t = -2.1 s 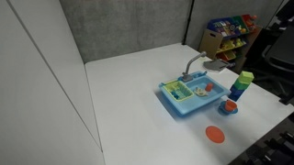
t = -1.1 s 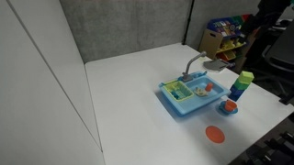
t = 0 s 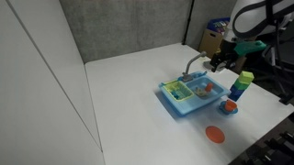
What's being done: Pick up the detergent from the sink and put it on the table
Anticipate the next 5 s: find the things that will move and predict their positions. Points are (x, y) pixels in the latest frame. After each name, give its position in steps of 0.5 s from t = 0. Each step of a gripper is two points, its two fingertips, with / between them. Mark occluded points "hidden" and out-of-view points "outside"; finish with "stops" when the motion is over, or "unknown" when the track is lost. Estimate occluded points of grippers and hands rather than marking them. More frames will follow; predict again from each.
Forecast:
cream detergent bottle: (201, 92) (201, 92) (201, 92) (201, 92) (201, 92) (201, 92) (201, 92) (200, 91) (202, 87) (205, 87) (206, 91)
gripper: (227, 69)/(214, 72) (225, 71)/(213, 74) (219, 78)/(208, 82) (211, 84)/(201, 89) (207, 86)/(198, 90) (206, 89)/(197, 94) (205, 91)/(197, 96) (203, 91)/(197, 94) (205, 87)/(199, 90) (210, 88)/(205, 91) (217, 96)/(212, 100)

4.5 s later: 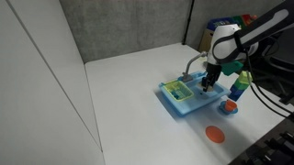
cream detergent bottle: (205, 87) (206, 91) (207, 95) (207, 97) (205, 96) stops
gripper: (211, 88)/(205, 91) (217, 96)/(213, 100) (215, 101)/(211, 105) (215, 93)/(209, 99) (217, 84)/(208, 90) (218, 86)/(208, 91) (215, 89)/(205, 94) (213, 92)/(204, 96) (211, 93)/(204, 96) (211, 93)/(204, 96) (213, 94)/(207, 97)

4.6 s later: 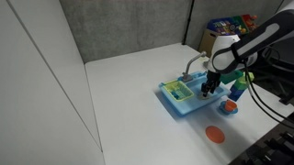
cream detergent bottle: (204, 96) (204, 96) (204, 96) (204, 96) (204, 96) (203, 96) (201, 93) (200, 88) (202, 86) (208, 91) (216, 100)
gripper: (212, 93)/(205, 96) (213, 94)/(207, 97) (214, 95)/(207, 98) (214, 95)/(207, 98) (213, 96)/(207, 99) (211, 97)/(208, 98) (209, 94)/(207, 95) (209, 88)/(207, 89) (211, 83)/(209, 84) (218, 88)/(216, 89) (228, 98)/(227, 99)

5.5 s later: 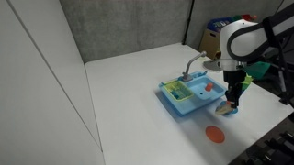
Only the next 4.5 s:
cream detergent bottle: (224, 109) (228, 116) (228, 117) (226, 119) (224, 120) (222, 120) (216, 120) (206, 120) (202, 119) (202, 119)
gripper: (237, 106)/(235, 108) (241, 112)/(239, 114) (239, 114)/(237, 116) (236, 115)/(234, 117) (233, 116)/(231, 117) (232, 115)/(230, 117) (232, 113)/(227, 117) (231, 105)/(222, 111) (225, 92)/(216, 98) (225, 77)/(215, 83)

